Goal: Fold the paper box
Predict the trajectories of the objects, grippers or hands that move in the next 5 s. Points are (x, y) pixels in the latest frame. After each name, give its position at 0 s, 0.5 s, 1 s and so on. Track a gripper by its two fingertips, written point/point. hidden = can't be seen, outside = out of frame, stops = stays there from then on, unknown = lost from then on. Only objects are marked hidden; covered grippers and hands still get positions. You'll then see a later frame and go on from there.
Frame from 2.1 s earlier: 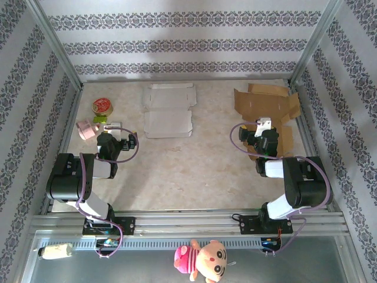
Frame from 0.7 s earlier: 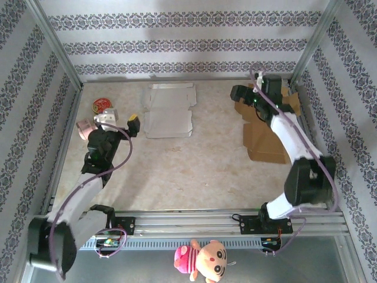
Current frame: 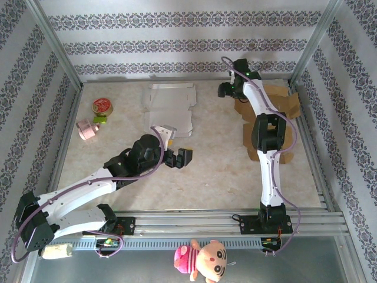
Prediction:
white and blue paper box: (168, 111) (169, 111) (169, 111) (177, 133) (188, 155) (190, 157) (189, 157) (189, 156) (187, 152) (184, 147) (182, 150)
robot's left gripper: (173, 142)/(192, 151) (159, 140)/(179, 144) (149, 140)/(168, 139) (134, 137)/(154, 132) (131, 148)/(147, 143) (143, 146)/(149, 143) (151, 143)/(154, 141) (149, 144)/(152, 142) (151, 130)/(151, 130) (158, 114)/(158, 114) (166, 112)/(166, 112)
robot's right gripper: (222, 95)/(237, 96) (192, 94)/(203, 98) (194, 101)/(196, 102) (200, 115)/(200, 115) (202, 130)/(203, 130) (204, 133)/(204, 132) (204, 132)/(204, 132) (204, 131)/(205, 131) (201, 127)/(209, 123) (192, 108)/(197, 95) (187, 108)/(188, 101)

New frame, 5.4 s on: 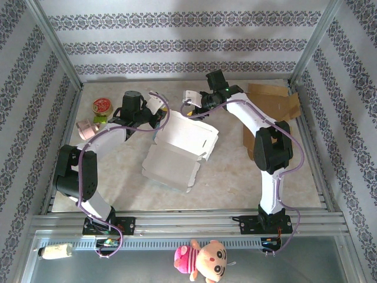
white and blue paper box: (180, 152) (178, 152) (177, 147) (180, 138) (179, 140) (182, 149) (183, 154) (183, 154) (181, 154) (179, 155) (178, 153)
robot's left gripper: (167, 110)/(167, 110) (167, 111)/(167, 111) (170, 107)/(170, 107) (149, 99)/(165, 109) (144, 115)/(160, 125) (154, 119)/(156, 120) (154, 116)/(161, 120) (160, 122)/(168, 124) (164, 127)/(164, 127) (164, 127)/(164, 127) (165, 123)/(165, 123)
robot's right gripper: (188, 116)/(189, 104) (188, 118)/(191, 107) (192, 124)/(192, 123) (193, 117)/(193, 117) (192, 117)/(192, 116) (189, 122)/(190, 118) (186, 120)/(189, 113) (196, 109)/(203, 106) (196, 111)/(203, 108) (196, 117)/(202, 114) (196, 125)/(199, 123)

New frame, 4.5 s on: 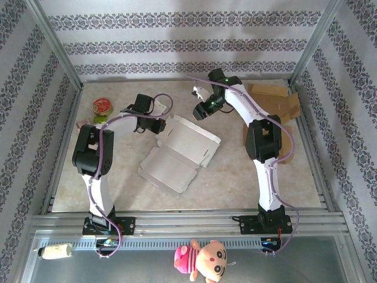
white and blue paper box: (179, 155) (178, 153) (178, 153) (179, 150) (185, 140) (189, 134) (186, 127) (186, 128) stops
robot's left gripper: (164, 127)/(164, 127) (165, 123)/(165, 123) (165, 123)/(165, 123) (163, 121)/(166, 123) (152, 109)/(159, 110) (155, 113)/(161, 110) (160, 107)/(166, 103) (163, 102)/(169, 99) (161, 107)/(167, 104) (160, 107)/(166, 104) (167, 108)/(169, 106)
robot's right gripper: (196, 118)/(202, 114) (196, 125)/(199, 123) (198, 128)/(201, 126) (200, 127)/(200, 127) (197, 112)/(197, 112) (191, 108)/(191, 107) (189, 104)/(189, 103) (189, 106)/(189, 106) stops

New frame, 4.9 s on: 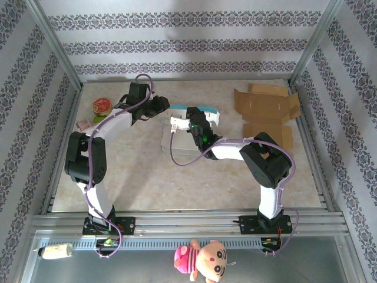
white and blue paper box: (188, 130) (189, 129) (190, 128) (192, 128) (193, 130) (194, 131) (194, 132) (193, 134) (191, 135) (189, 137) (187, 139)
robot's left gripper: (165, 107)/(169, 105) (166, 108)/(172, 105) (162, 127)/(168, 126) (169, 122)/(175, 121) (167, 120)/(175, 120) (173, 120)/(177, 120) (175, 121)/(180, 120) (157, 105)/(166, 105) (161, 107)/(169, 107) (168, 109)/(168, 109) (171, 109)/(171, 109)
robot's right gripper: (190, 109)/(190, 108) (190, 109)/(190, 108) (195, 107)/(196, 106) (197, 107)/(197, 106) (197, 108)/(197, 107) (197, 108)/(198, 108) (198, 108)/(198, 107) (198, 109)/(198, 108) (198, 109)/(198, 108) (191, 119)/(194, 111) (194, 94)/(205, 88)

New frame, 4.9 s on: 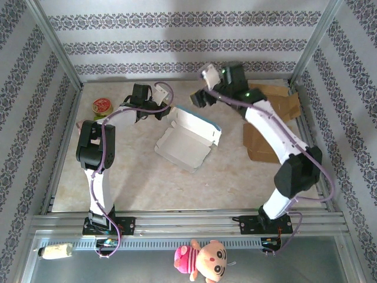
robot's left gripper: (170, 108)/(170, 108) (171, 110)/(171, 110) (171, 109)/(171, 109) (171, 107)/(171, 107) (172, 104)/(172, 104) (170, 122)/(172, 122) (161, 107)/(168, 110) (152, 107)/(159, 115) (164, 114)/(166, 122) (171, 118)/(173, 124) (175, 119)/(175, 120)
robot's right gripper: (191, 97)/(204, 86) (190, 120)/(198, 120) (191, 124)/(196, 123) (192, 121)/(197, 119) (192, 118)/(197, 116) (194, 123)/(198, 119) (194, 124)/(198, 120) (193, 126)/(196, 122) (191, 128)/(194, 124) stops

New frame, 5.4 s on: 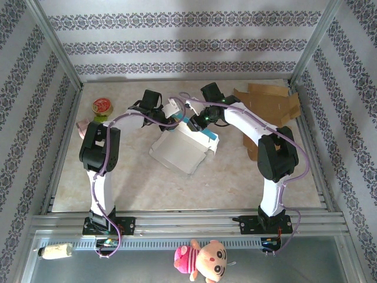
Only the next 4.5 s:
robot's left gripper: (175, 118)/(178, 124) (167, 114)/(172, 125) (164, 112)/(169, 121) (168, 119)/(170, 122) (173, 118)/(175, 120) (174, 118)/(175, 119) (172, 120)/(175, 123) (169, 114)/(173, 119) (172, 118)/(172, 118) (173, 118)/(173, 118)

